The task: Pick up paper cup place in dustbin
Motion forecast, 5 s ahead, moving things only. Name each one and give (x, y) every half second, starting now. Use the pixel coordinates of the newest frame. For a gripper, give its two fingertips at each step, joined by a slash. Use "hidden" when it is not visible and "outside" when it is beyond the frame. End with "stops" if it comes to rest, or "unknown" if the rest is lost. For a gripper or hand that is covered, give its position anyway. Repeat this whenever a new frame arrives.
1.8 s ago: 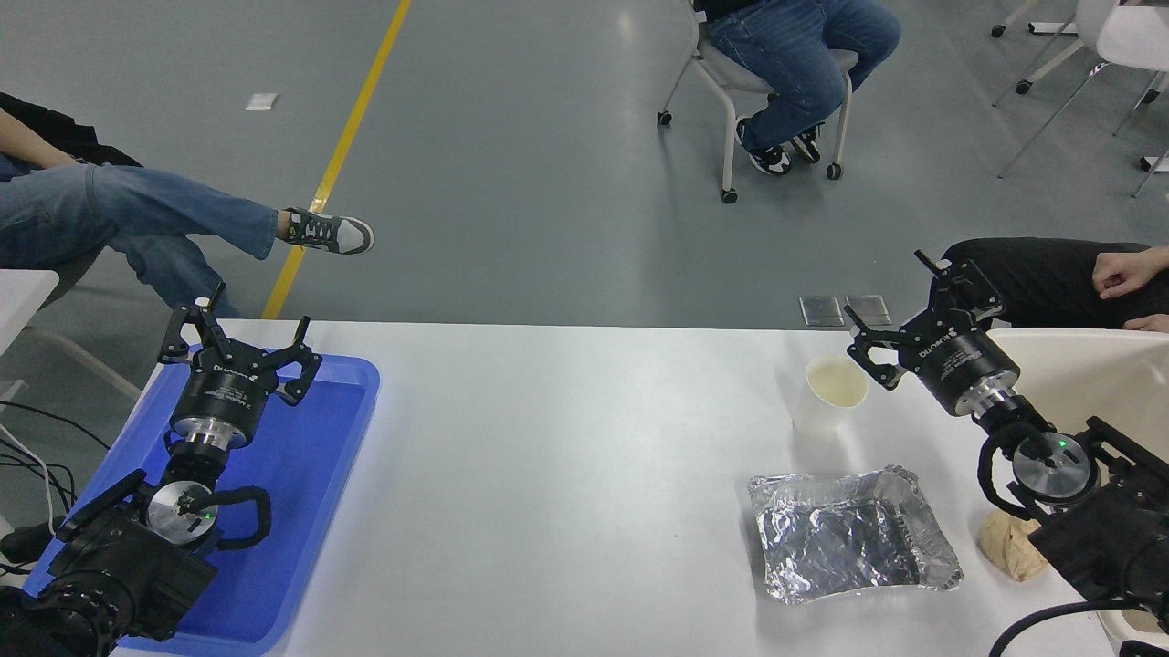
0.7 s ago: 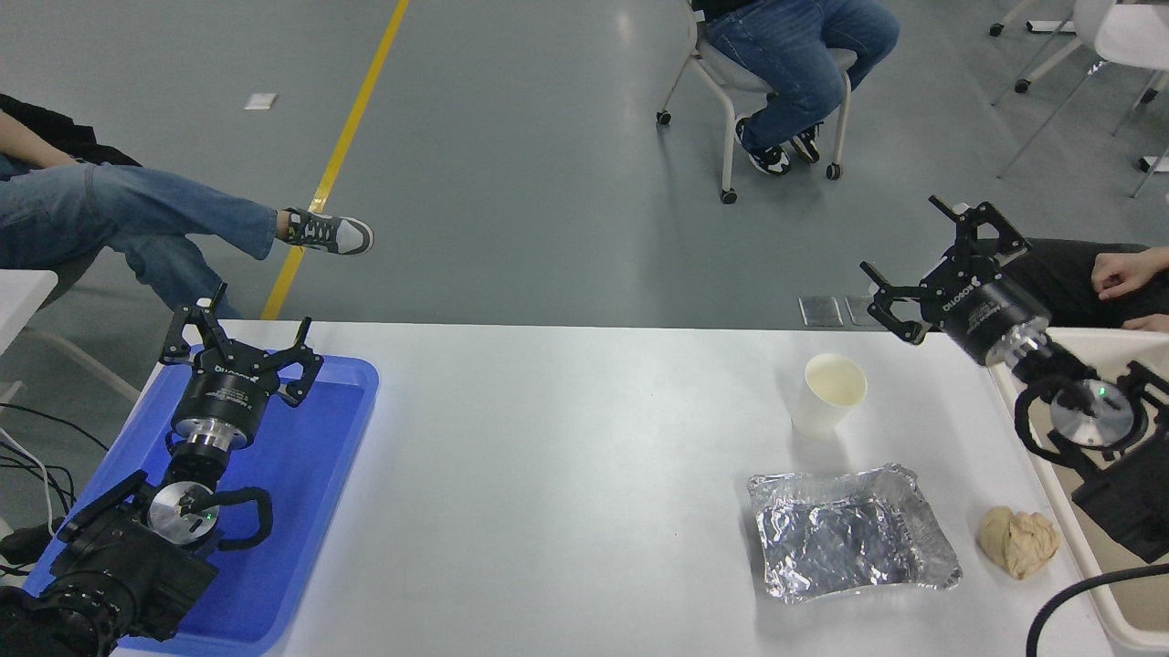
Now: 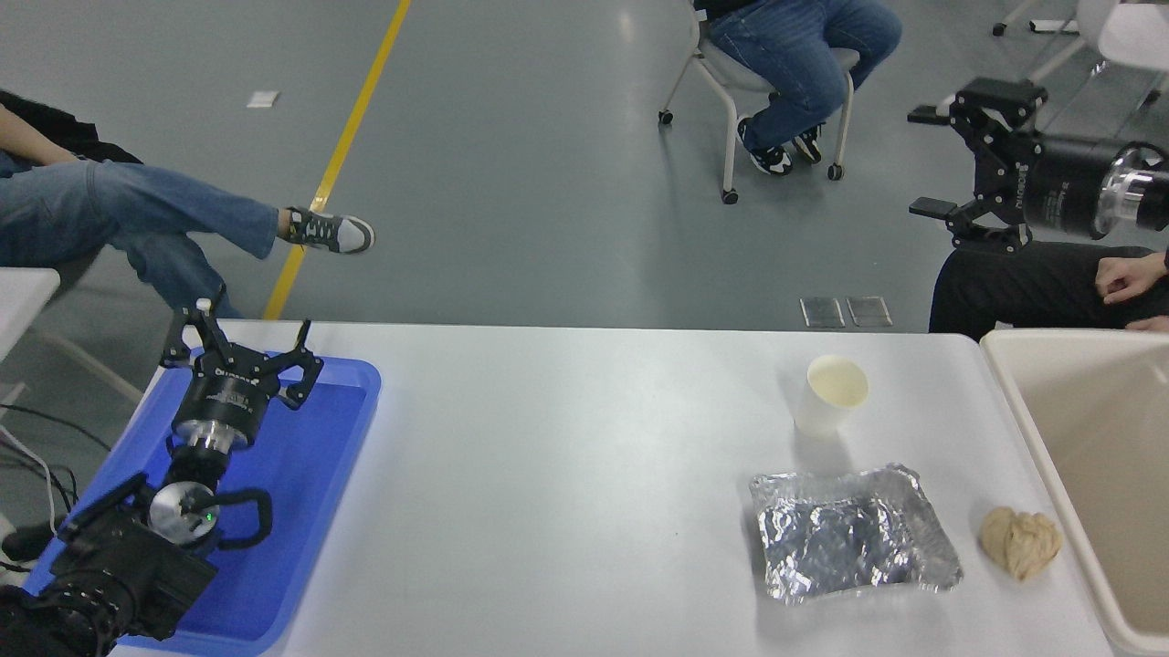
robot's right gripper: (910, 126)/(915, 208) (928, 260)/(995, 298) (981, 371)/(1081, 368) (972, 403)/(1083, 393) (932, 390)/(1044, 383) (892, 351)/(993, 343) (845, 325)/(927, 312) (846, 352)/(919, 341) (838, 370)/(908, 366) (840, 387)/(889, 387) (864, 389)/(864, 389)

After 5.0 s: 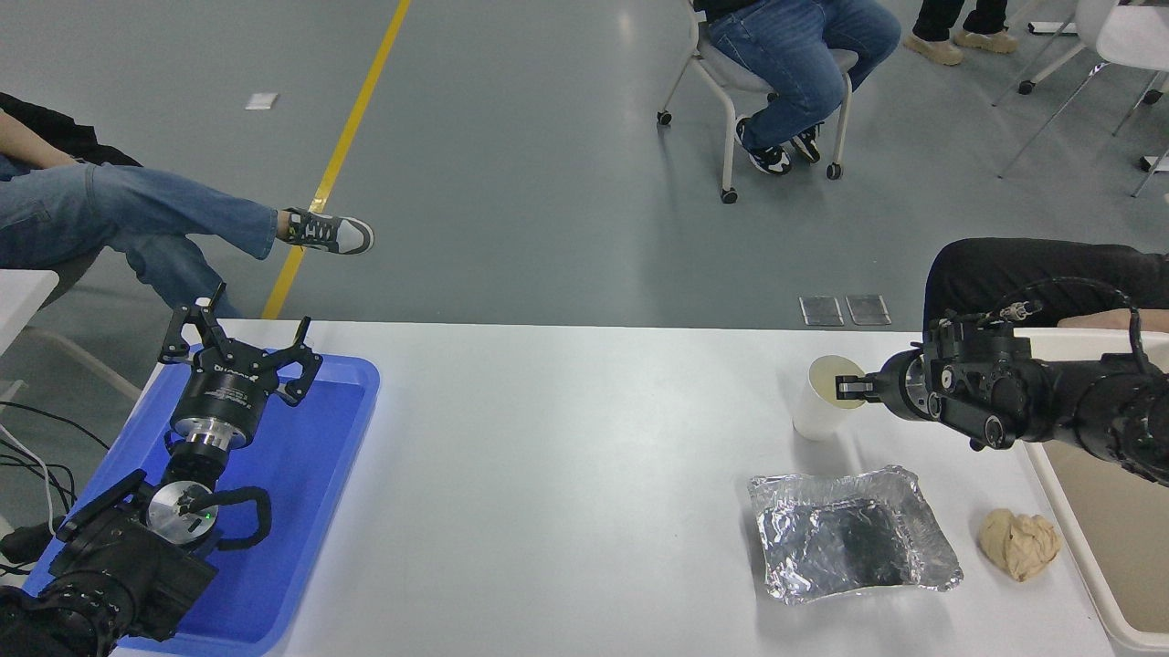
white paper cup: (829, 396) (838, 370) (897, 315) (969, 263) (1038, 251) hidden hidden hidden (1156, 434) hidden hidden
robot's right gripper: (864, 389)/(864, 389) (861, 369)/(861, 369) (932, 295)/(932, 295) (1014, 234)/(1014, 234) (1073, 225)/(1073, 225) outside outside outside outside (1160, 417)/outside (1065, 347)/(1146, 378)

